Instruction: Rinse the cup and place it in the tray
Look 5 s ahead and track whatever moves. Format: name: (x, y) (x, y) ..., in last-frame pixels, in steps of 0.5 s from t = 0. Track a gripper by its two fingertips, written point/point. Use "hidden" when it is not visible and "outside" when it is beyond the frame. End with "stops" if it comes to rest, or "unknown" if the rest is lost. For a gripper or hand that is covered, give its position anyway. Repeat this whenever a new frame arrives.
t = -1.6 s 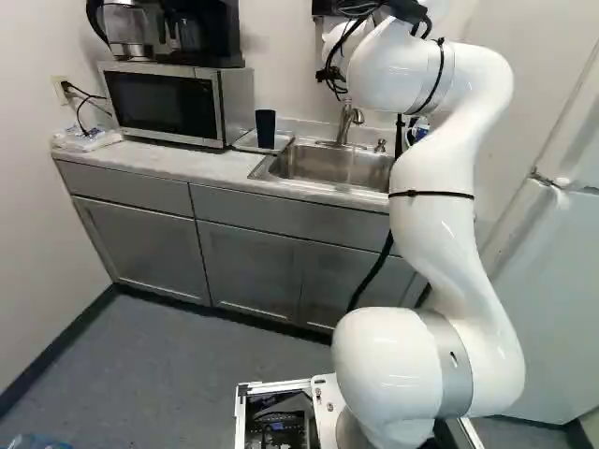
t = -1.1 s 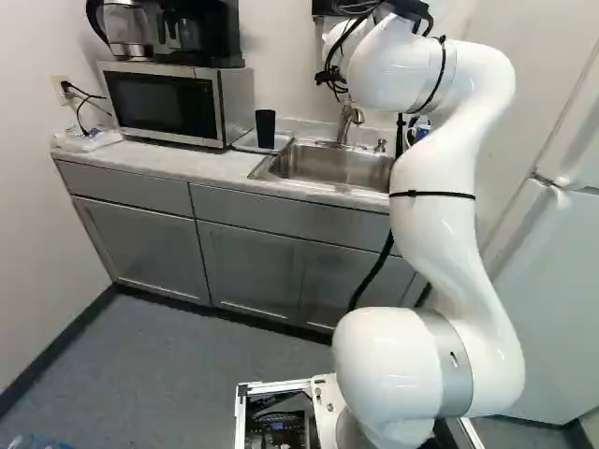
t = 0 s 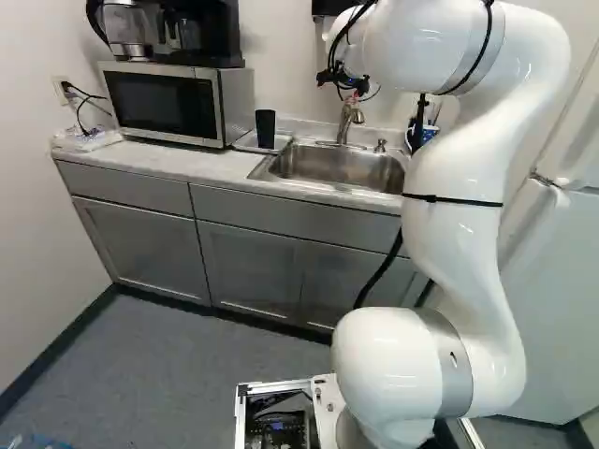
black robot gripper: (321, 82)/(367, 90) (329, 87)/(376, 94) (337, 94)/(385, 99) (344, 103)/(392, 106) (349, 110)/(397, 112) (354, 117)/(402, 118) stops

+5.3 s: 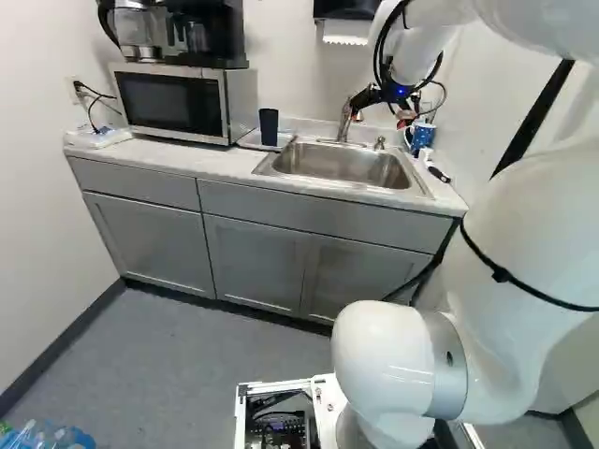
black robot gripper: (354, 118)/(402, 118) (354, 118)/(402, 118) (354, 119)/(402, 118) (354, 119)/(402, 118) (354, 119)/(402, 118) (354, 119)/(402, 118) (352, 122)/(401, 122) (347, 129)/(396, 130) (339, 139)/(391, 142) (330, 154)/(383, 158) (320, 173)/(374, 178)

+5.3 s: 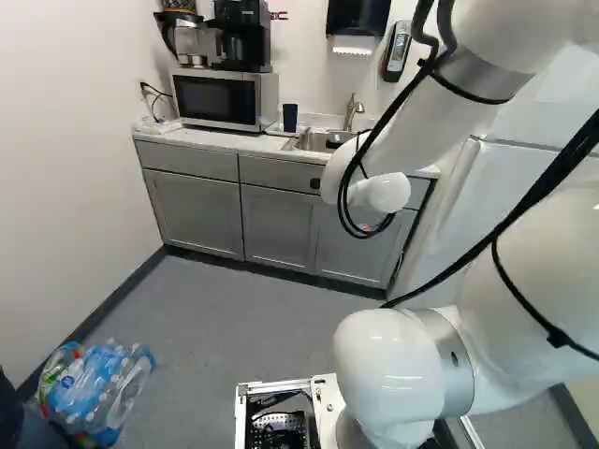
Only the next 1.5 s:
black robot gripper: (314, 183)/(370, 190) (309, 196)/(366, 204) (306, 203)/(364, 212) (305, 207)/(363, 216)

